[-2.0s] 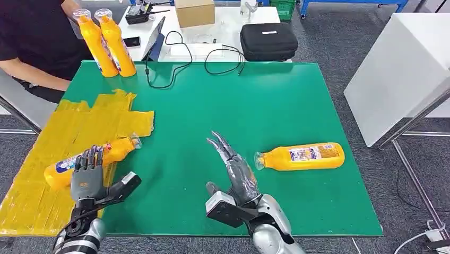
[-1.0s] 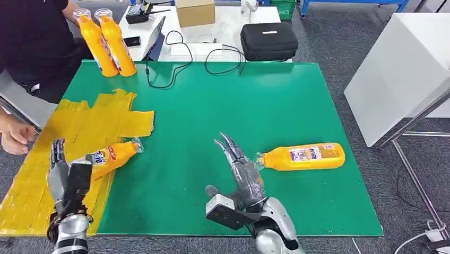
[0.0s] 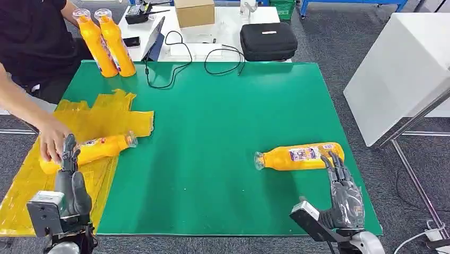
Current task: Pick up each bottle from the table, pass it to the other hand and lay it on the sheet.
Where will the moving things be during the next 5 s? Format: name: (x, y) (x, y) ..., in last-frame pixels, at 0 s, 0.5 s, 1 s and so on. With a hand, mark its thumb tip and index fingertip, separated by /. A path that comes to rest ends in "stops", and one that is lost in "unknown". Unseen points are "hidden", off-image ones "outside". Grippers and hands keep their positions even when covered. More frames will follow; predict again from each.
orange juice bottle: (86, 152) (58, 71) (77, 47) stops
orange juice bottle: (302, 157) (302, 157) (302, 157) (302, 157) (302, 157) (302, 157) (301, 157) (297, 156) (295, 153) (294, 153) (265, 148)
left robot hand: (77, 173)/(71, 134) (77, 173)/(73, 133) (76, 172)/(73, 132) (74, 170)/(73, 130) (74, 169)/(74, 130) (74, 168)/(75, 128) (75, 165)/(77, 126) (76, 162)/(79, 123) (77, 161)/(80, 123) (80, 164)/(92, 127) (101, 173)/(112, 135)
right robot hand: (302, 199)/(322, 156) (311, 191)/(333, 150) (310, 183)/(329, 146) (310, 175)/(329, 141) (315, 169)/(334, 139) (315, 164)/(333, 136) (305, 163)/(320, 137) (295, 164)/(308, 137) (293, 163)/(301, 139) (294, 163)/(300, 142) (270, 162)/(274, 135)
human hand on the left: (72, 141)/(58, 161) (55, 81)/(71, 96) (72, 63)/(81, 75) (75, 81)/(76, 88) outside outside (73, 23)/(80, 25) (75, 24)/(82, 26) (100, 23)/(107, 28) (104, 10)/(112, 13) (92, 2)/(100, 4)

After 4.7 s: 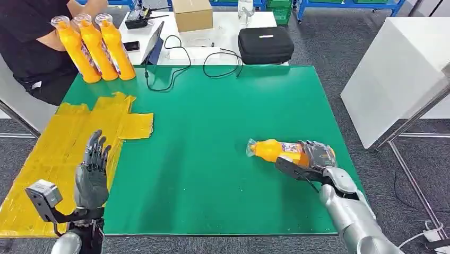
orange juice bottle: (293, 153) (246, 145) (200, 138) (155, 139) (115, 163) (110, 173) (91, 193) (90, 195) (96, 185) (94, 155) (85, 137)
left robot hand: (82, 166)/(99, 130) (114, 177)/(121, 139) (146, 187)/(143, 149) (152, 185)/(143, 149) (143, 181)/(127, 138) (136, 185)/(121, 140) (127, 195)/(115, 157) (126, 194)/(117, 163) (131, 186)/(119, 162) (108, 166)/(97, 137) (95, 150)/(90, 119)
right robot hand: (294, 163)/(300, 142) (254, 161)/(257, 131) (214, 159)/(214, 120) (179, 162)/(176, 121) (143, 182)/(138, 143) (135, 188)/(127, 152) (124, 204)/(116, 167) (122, 205)/(116, 167) (130, 209)/(126, 164) (161, 188)/(163, 138) (197, 165)/(198, 115)
human hand on the left: (97, 2)/(105, 4) (89, 2)/(97, 4) (82, 3)/(89, 4) (107, 7)/(115, 14) (106, 18)/(116, 24) (98, 41)/(108, 46) outside outside outside outside outside

